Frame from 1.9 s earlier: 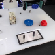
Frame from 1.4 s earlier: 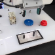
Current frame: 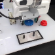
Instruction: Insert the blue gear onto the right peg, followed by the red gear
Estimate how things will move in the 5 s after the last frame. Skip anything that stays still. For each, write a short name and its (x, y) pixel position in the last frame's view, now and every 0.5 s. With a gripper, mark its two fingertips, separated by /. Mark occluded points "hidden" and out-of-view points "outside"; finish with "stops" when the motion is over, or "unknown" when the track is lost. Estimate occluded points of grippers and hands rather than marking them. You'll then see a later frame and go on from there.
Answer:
blue gear: (29, 22) (29, 22) (30, 22) (31, 21) (33, 21) (36, 22) (38, 26) (38, 28) (37, 29) (36, 30) (36, 30)
gripper: (19, 26)/(33, 24) (19, 26)/(32, 24) (21, 25)/(31, 24) (23, 23)/(32, 22) (25, 22)/(35, 21) (27, 23)/(38, 22) (29, 29)/(41, 27) (28, 33)/(40, 32) (27, 35)/(40, 33) (26, 33)/(39, 31) (25, 34)/(38, 33)

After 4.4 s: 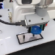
blue gear: (36, 30) (36, 30) (35, 31) (35, 31) (34, 32) (34, 34) (34, 35) stops
gripper: (26, 33)/(39, 32) (25, 34)/(38, 33) (25, 34)/(38, 33) (24, 34)/(37, 33) (24, 37)/(36, 36) (24, 40)/(36, 38) (24, 35)/(41, 33) (26, 26)/(43, 24) (30, 20)/(45, 19) (30, 17)/(43, 16) (30, 18)/(42, 17)

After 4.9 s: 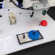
red gear: (44, 23) (44, 23) (44, 23) (44, 23) (44, 23) (44, 23) (43, 23) (44, 21) (44, 19) (41, 21) (39, 24)
gripper: (29, 17)/(42, 16) (32, 22)/(45, 20) (32, 22)/(45, 21) (33, 25)/(45, 23) (34, 27)/(47, 26) (34, 28)/(47, 26) (38, 27)/(44, 27) (40, 23)/(46, 22) (38, 22)/(46, 21) (34, 23)/(42, 22) (31, 26)/(40, 25)

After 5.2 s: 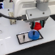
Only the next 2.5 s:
red gear: (38, 26) (36, 31) (36, 31) (35, 30) (35, 32) (34, 34)
gripper: (30, 28)/(39, 27) (27, 35)/(36, 34) (27, 35)/(36, 34) (27, 33)/(36, 32) (26, 36)/(35, 35) (26, 38)/(34, 37)

